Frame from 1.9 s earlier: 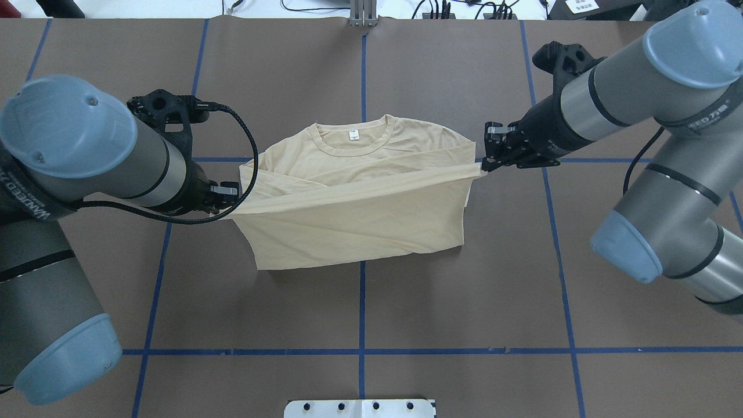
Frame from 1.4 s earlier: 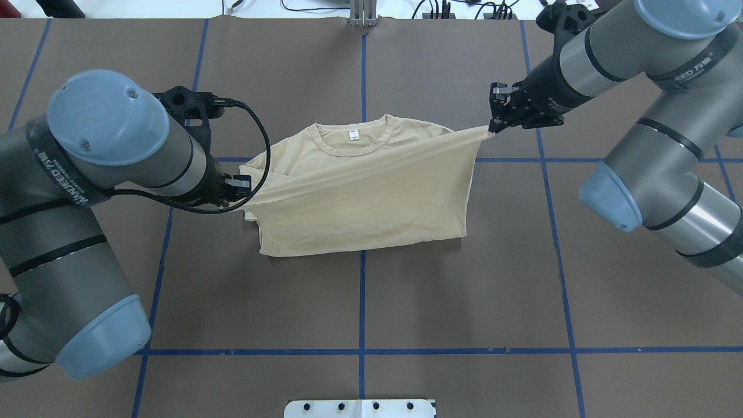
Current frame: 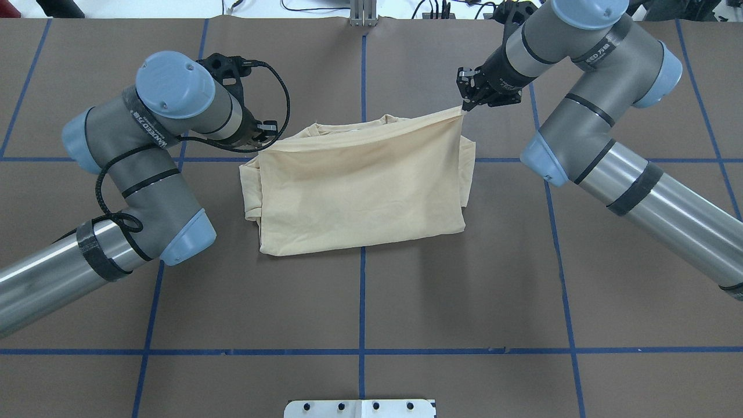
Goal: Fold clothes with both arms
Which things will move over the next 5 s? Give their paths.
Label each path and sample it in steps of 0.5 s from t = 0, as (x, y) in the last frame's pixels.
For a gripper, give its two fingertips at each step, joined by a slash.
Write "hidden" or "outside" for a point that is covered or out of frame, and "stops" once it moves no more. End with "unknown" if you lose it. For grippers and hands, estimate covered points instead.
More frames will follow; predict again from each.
robot's left gripper: (257, 143)/(258, 143) (257, 144)/(257, 144) (256, 145)/(256, 145) (255, 144)/(256, 144) (258, 141)/(263, 140) (248, 137)/(278, 135) (242, 132)/(284, 128) stops
robot's right gripper: (465, 107)/(465, 107) (459, 118)/(459, 118) (461, 122)/(461, 123) (462, 124)/(463, 124) (456, 121)/(458, 121) (443, 115)/(467, 121) (445, 131)/(483, 142) (446, 180)/(483, 192) (441, 219)/(479, 229) (440, 226)/(475, 235) (449, 230)/(463, 234)

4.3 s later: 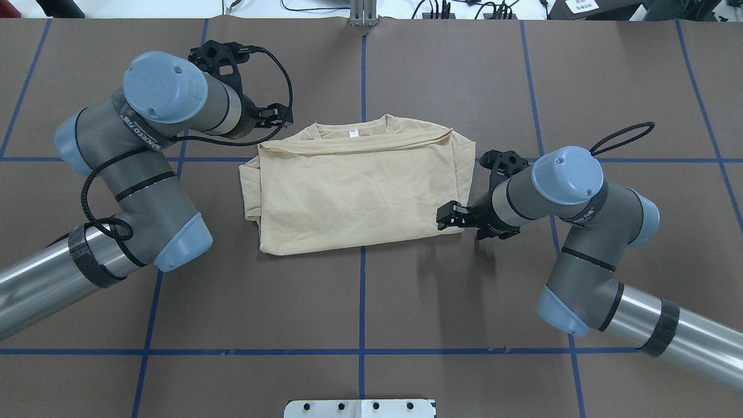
cream long-sleeve shirt: (359, 187) (359, 187) (366, 192) (391, 210) (416, 228) (443, 270) (457, 298) stops
robot's left gripper: (240, 129)/(283, 123) (239, 129)/(283, 124) (239, 131)/(282, 125) (239, 131)/(282, 125) (237, 131)/(280, 125) (233, 134)/(277, 127) (235, 137)/(278, 131) (270, 182)/(313, 175) (303, 251)/(346, 242) (304, 273)/(343, 265) (315, 288)/(350, 282)
robot's right gripper: (441, 226)/(476, 235) (444, 228)/(469, 234) (455, 231)/(461, 233) (471, 240)/(471, 240) (510, 284)/(510, 284) (531, 363)/(532, 363) (530, 404)/(535, 405) (505, 310)/(537, 326) (485, 211)/(524, 236) (479, 196)/(517, 222) (481, 192)/(519, 219)

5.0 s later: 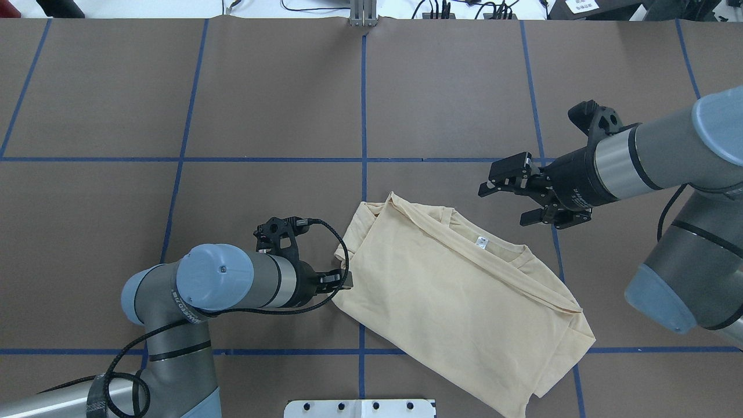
cream long-sleeve shirt: (457, 301) (457, 301) (457, 301) (457, 300) (454, 296) (432, 278) (412, 257) (392, 237) (377, 222) stops
robot's left gripper: (316, 289)/(350, 283) (327, 295)/(348, 291) (328, 295)/(346, 292) (336, 293)/(337, 293) (327, 266)/(328, 266) (319, 208)/(320, 208) (309, 153)/(310, 153) (318, 124)/(319, 124) (311, 117)/(322, 115) (268, 129)/(306, 121) (245, 145)/(286, 136)
robot's right gripper: (481, 192)/(519, 219) (483, 192)/(521, 219) (484, 193)/(522, 220) (484, 193)/(522, 219) (485, 193)/(523, 219) (487, 190)/(524, 217) (488, 183)/(525, 210) (489, 180)/(526, 207) (484, 181)/(522, 204) (451, 206)/(493, 222) (414, 252)/(460, 251)

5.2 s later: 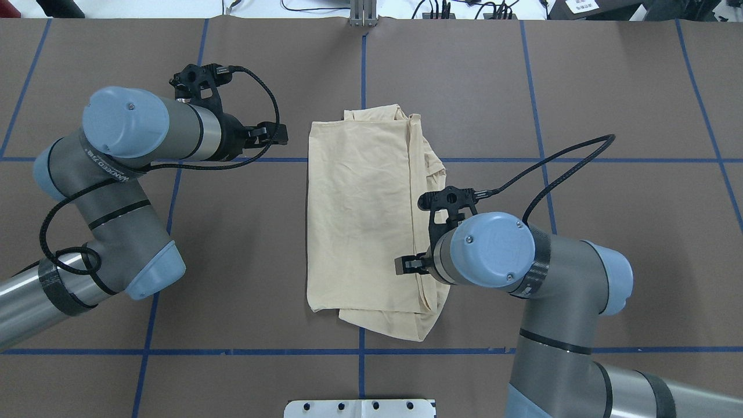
robot's left gripper: (243, 147)/(284, 139) (243, 150)/(283, 142) (244, 152)/(285, 144) (246, 152)/(287, 144) (249, 152)/(290, 144) (250, 153)/(291, 145) (252, 153)/(293, 145) (254, 152)/(295, 144) (253, 153)/(294, 145) stops
robot's right gripper: (411, 266)/(457, 261) (415, 287)/(459, 275) (417, 292)/(460, 279) (419, 295)/(461, 282) (423, 294)/(465, 280) (431, 287)/(472, 273) (453, 281)/(494, 266) (463, 262)/(504, 246) (427, 222)/(469, 206) (411, 214)/(449, 200) (416, 214)/(454, 200)

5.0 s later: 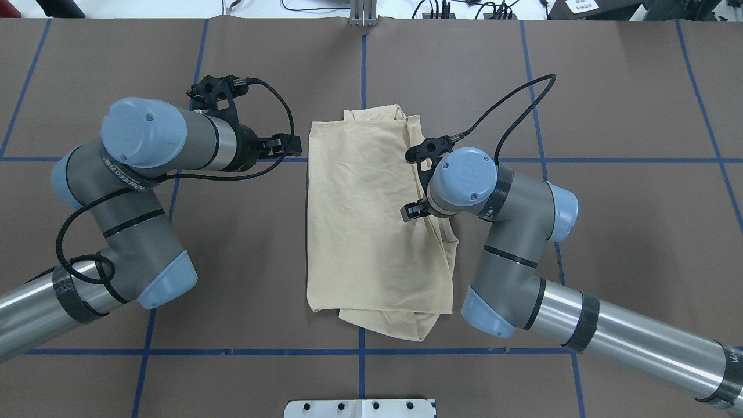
robot's left gripper: (256, 158)/(297, 150) (258, 159)/(299, 152) (258, 160)/(299, 152) (260, 160)/(301, 153) (262, 160)/(303, 153) (264, 156)/(306, 149) (269, 151)/(310, 143) (271, 156)/(312, 147) (301, 235)/(339, 215) (310, 304)/(347, 280) (311, 321)/(345, 301)
robot's right gripper: (416, 214)/(454, 200) (426, 215)/(464, 201) (436, 210)/(474, 197) (447, 206)/(485, 191) (459, 196)/(496, 181) (445, 164)/(484, 150) (420, 142)/(457, 128) (419, 143)/(458, 130) (446, 174)/(487, 166) (451, 189)/(494, 188) (453, 193)/(496, 193)

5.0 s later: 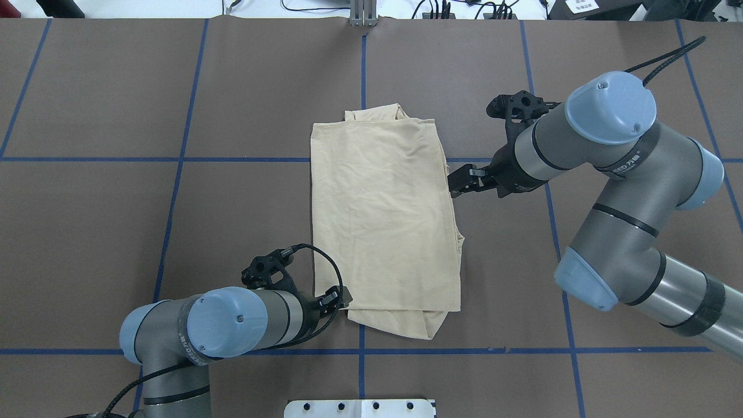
robot's left gripper: (311, 321)/(345, 301) (317, 319)/(344, 303) (319, 318)/(343, 304) (319, 317)/(341, 304) (325, 314)/(336, 307) (329, 307)/(330, 307) (333, 303)/(333, 302) (334, 302)/(335, 302) stops
robot's right gripper: (453, 193)/(496, 193) (454, 193)/(497, 193) (455, 194)/(498, 194) (454, 194)/(497, 194) (455, 194)/(498, 194) (455, 195)/(498, 194) (441, 209)/(485, 217) (423, 249)/(464, 269) (415, 294)/(458, 314) (413, 306)/(455, 326) (415, 303)/(456, 324)

